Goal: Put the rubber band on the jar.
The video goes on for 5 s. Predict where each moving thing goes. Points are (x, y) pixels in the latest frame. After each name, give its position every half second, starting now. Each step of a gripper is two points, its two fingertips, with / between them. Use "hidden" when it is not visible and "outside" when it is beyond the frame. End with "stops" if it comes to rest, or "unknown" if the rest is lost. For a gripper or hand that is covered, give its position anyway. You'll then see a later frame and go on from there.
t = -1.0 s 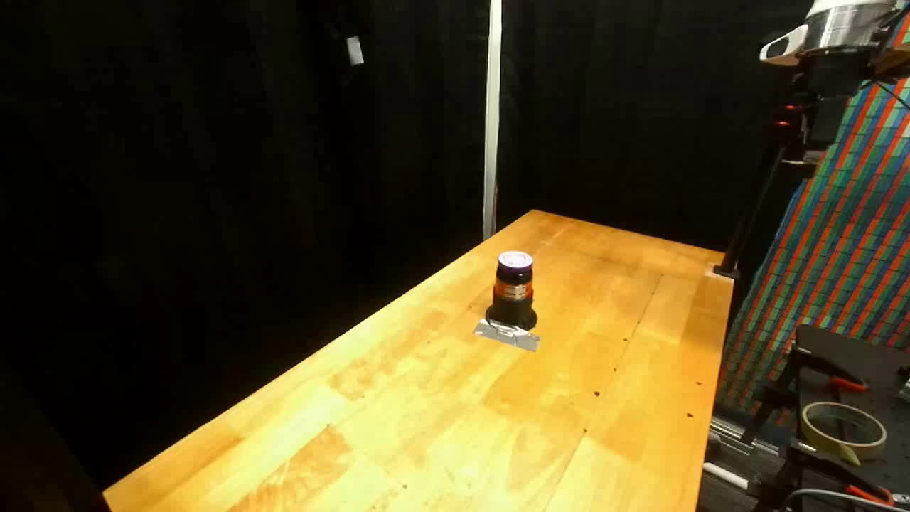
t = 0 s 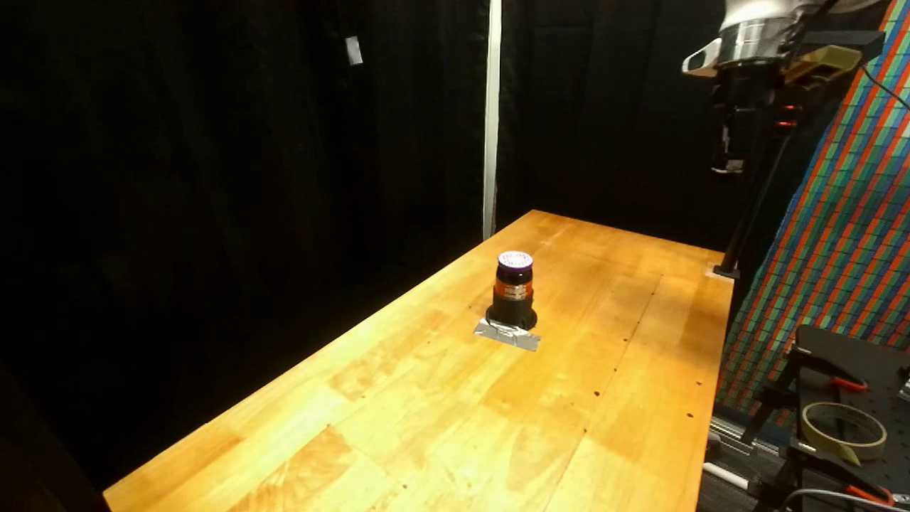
thin rubber band: (727, 171) (627, 188) (555, 217) (517, 240) (511, 253) (516, 260) (521, 268) (524, 272) (521, 273) (528, 273) (539, 269)
gripper: (717, 183)/(727, 187) (619, 194)/(614, 203) (552, 219)/(543, 230) (522, 238)/(512, 252) (507, 252)/(497, 270) (525, 263)/(516, 281) (533, 264)/(526, 284) (543, 263)/(535, 285) (538, 269)/(527, 293) (553, 270)/(541, 294) (572, 276)/(568, 289)

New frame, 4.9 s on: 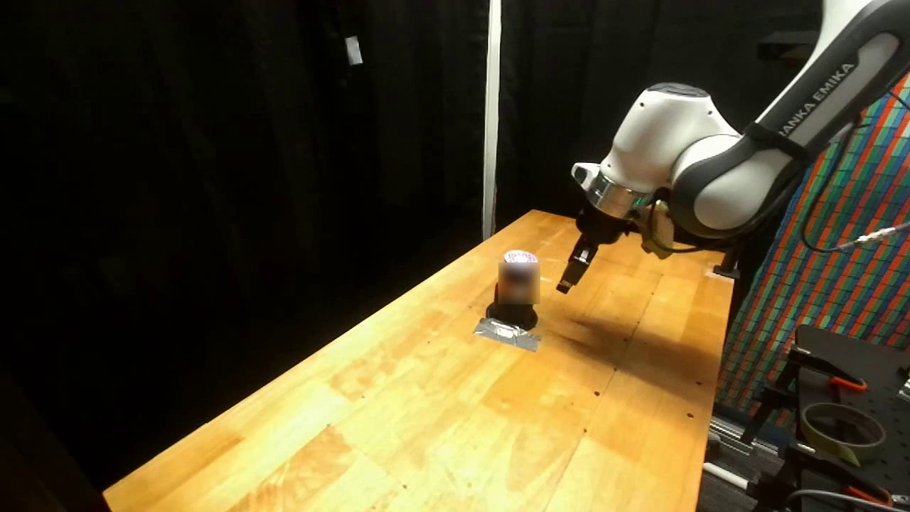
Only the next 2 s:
thin rubber band: (537, 270) (544, 265) (537, 269) (519, 270) (515, 270)
gripper: (568, 274)/(561, 291) (579, 268)/(578, 271) (575, 279)/(574, 283) (562, 266)/(560, 269) (552, 249)/(549, 251)

